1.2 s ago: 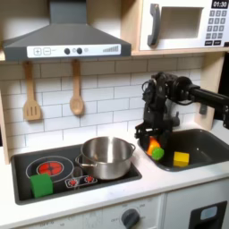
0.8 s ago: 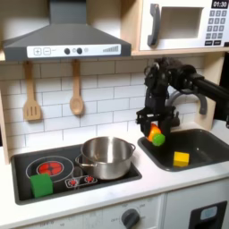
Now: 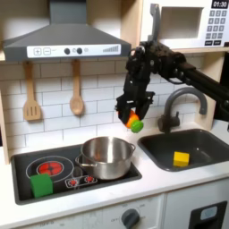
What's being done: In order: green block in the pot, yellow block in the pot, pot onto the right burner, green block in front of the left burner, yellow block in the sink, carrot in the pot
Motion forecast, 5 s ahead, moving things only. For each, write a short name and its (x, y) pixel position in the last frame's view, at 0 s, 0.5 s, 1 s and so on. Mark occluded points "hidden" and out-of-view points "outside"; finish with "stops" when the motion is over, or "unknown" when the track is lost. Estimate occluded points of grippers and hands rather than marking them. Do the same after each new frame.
orange toy carrot: (131, 121) (114, 126) (112, 139) (110, 153) (109, 161) (109, 161) (108, 161) (108, 161) (108, 161) (108, 161) (111, 158)
gripper: (130, 117) (111, 121) (107, 129) (106, 129) (95, 138) (95, 153) (96, 156) (93, 156) (93, 153) (94, 153) (95, 159)

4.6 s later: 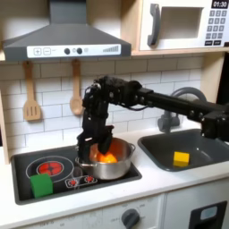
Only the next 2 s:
orange toy carrot: (108, 161) (112, 157) (113, 156) (112, 160) (113, 160)
stainless steel pot: (107, 158) (107, 155) (109, 154) (113, 155) (113, 156)
gripper: (93, 154) (95, 160) (97, 163) (96, 154) (97, 133)

